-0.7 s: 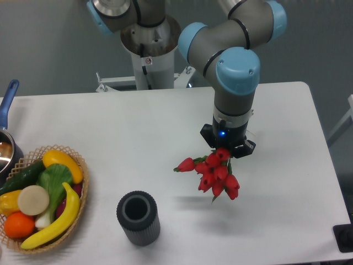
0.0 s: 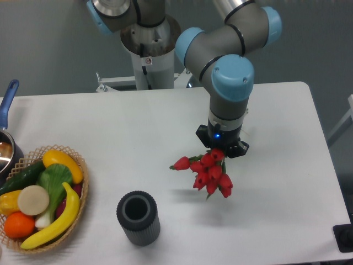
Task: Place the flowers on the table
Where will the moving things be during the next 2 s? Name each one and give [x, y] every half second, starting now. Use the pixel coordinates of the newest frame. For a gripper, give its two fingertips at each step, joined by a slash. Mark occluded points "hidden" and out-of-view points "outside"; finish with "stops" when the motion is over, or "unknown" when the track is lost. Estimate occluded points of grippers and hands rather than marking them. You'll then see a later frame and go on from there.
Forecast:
bunch of red tulips: [216, 161] [208, 162] [204, 166] [202, 171] [202, 173]
gripper: [221, 158]/[219, 157] [214, 158]/[211, 156] [210, 164]/[203, 161] [217, 166]/[195, 155] [220, 163]/[193, 150]

